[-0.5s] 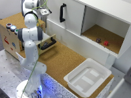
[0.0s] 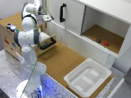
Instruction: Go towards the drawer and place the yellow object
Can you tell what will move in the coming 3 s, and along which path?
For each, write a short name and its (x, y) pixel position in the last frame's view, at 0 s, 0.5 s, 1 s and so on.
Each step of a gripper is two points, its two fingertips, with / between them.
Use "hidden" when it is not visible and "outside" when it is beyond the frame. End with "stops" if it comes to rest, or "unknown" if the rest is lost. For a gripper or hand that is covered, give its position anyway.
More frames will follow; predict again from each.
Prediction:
small yellow cube: (37, 29) (36, 34) (37, 38) (38, 41) stops
gripper: (38, 27)/(36, 28) (38, 32)/(36, 33) (39, 36)/(36, 37) (40, 36)/(37, 37) (40, 32)/(34, 35) (43, 30)/(36, 33) (48, 32)/(40, 33)

